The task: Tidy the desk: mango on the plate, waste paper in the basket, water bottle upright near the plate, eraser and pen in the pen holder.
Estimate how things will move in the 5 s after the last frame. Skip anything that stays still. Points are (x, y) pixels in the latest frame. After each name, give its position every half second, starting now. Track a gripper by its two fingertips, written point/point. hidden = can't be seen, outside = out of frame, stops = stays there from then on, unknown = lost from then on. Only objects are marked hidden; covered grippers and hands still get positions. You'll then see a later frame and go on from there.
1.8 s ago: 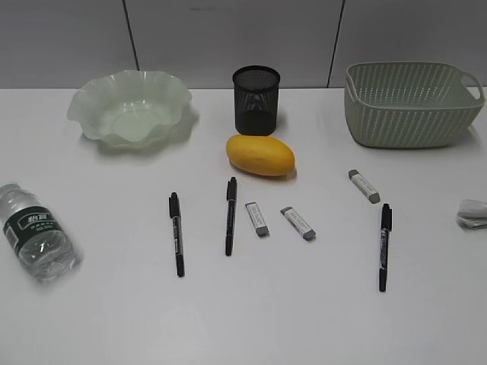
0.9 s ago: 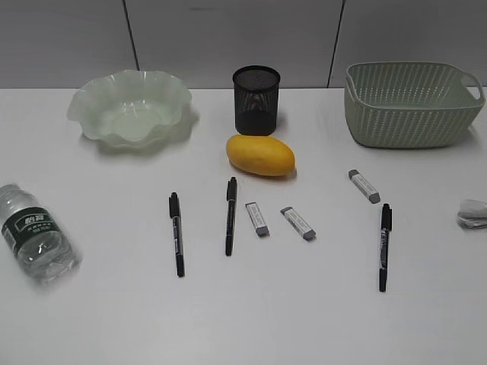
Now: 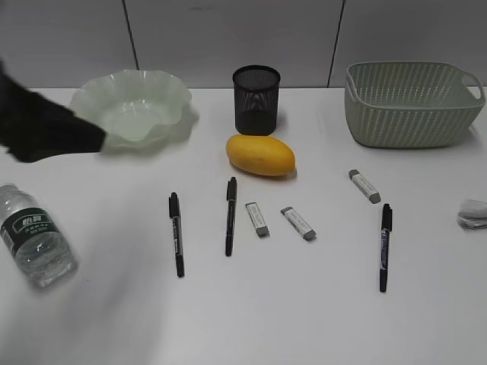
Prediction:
yellow mango: (260, 155) (260, 155) (260, 155) (261, 155) (263, 153) (264, 130) (165, 74) (145, 105) (142, 116) stops
robot's left gripper: (58, 124)/(87, 139) (217, 95)/(230, 126) (255, 124)/(264, 160) (259, 132)/(271, 166) (255, 141)/(264, 174) (255, 132)/(269, 158) (142, 43)/(169, 55) (123, 94)/(151, 101) (114, 58)/(139, 62) outside outside

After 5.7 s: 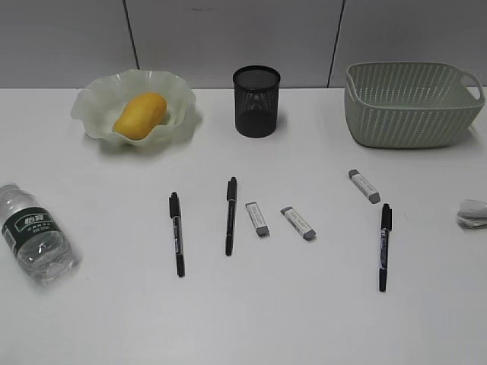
crumpled waste paper: (473, 214) (473, 214) (473, 213) (471, 208) (470, 205) (471, 185) (457, 90) (399, 93) (373, 108) stops
robot's right gripper: outside outside (459, 200)/outside (485, 201)/outside (477, 156)/outside (460, 194)/(462, 193) (485, 49)/(485, 49) (415, 60)/(455, 57) outside outside outside

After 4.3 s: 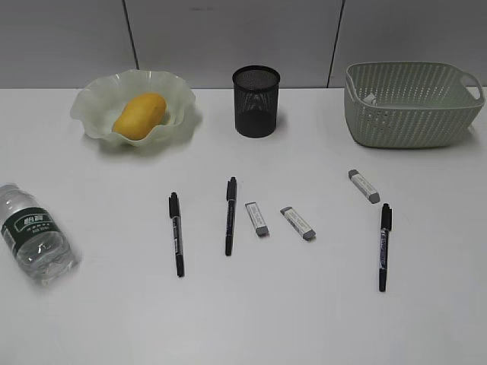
water bottle with green label: (34, 233) (34, 233) (34, 233) (34, 233) (38, 216) (48, 174) (58, 131) (64, 111) (62, 129) (61, 147) (59, 160)
robot's left gripper: outside outside outside outside/(27, 183) outside/(33, 188) (6, 225)/(38, 203) (34, 90)/(65, 85) (66, 105)/(96, 113) (68, 132)/(98, 137) (55, 126)/(92, 132) outside/(24, 26)

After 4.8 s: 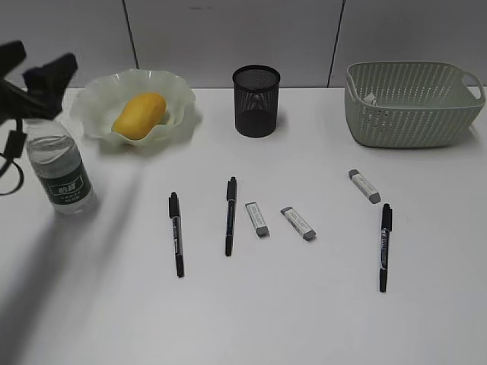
black marker pen: (385, 247) (385, 247) (385, 247) (385, 247) (385, 247) (385, 247) (385, 247) (354, 173) (313, 75) (275, 17) (255, 56)
robot's left gripper: (27, 55)/(71, 64) outside outside stops
robot's right gripper: outside outside outside outside (436, 202)/(470, 210) (370, 210)/(403, 213) (374, 224)/(398, 226) (382, 219)/(392, 219) outside outside (241, 28)/(264, 21)

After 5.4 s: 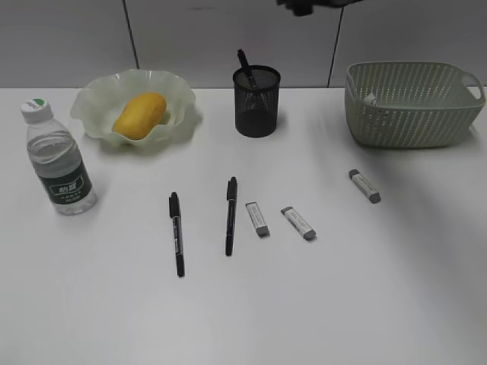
black marker pen: (177, 234) (177, 234) (177, 234) (177, 234) (177, 234) (179, 216) (185, 176) (229, 57) (240, 18) (252, 43) (257, 80)
robot's left gripper: outside outside outside (52, 168)/(89, 164) (158, 194)/(188, 189) (164, 216)/(187, 213) (168, 212)/(176, 211) (225, 29)/(232, 29) outside (249, 30)/(260, 33) outside
robot's right gripper: (292, 1)/outside outside outside stops

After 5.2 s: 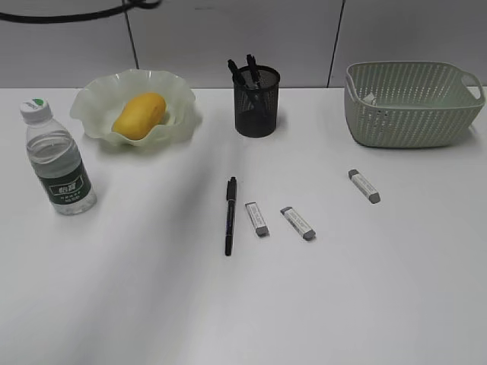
black marker pen: (231, 216) (231, 216) (231, 216) (231, 216) (231, 216) (231, 216) (242, 149) (246, 36) (248, 55) (250, 90) (250, 90)
grey and white eraser: (257, 219) (257, 219) (257, 219) (257, 219) (257, 219) (257, 219) (265, 217) stops
robot's right gripper: outside outside outside (333, 143)/(365, 143) (228, 177)/(255, 173) (220, 198)/(244, 195) (239, 172)/(247, 170) outside outside outside (290, 13)/(311, 4)

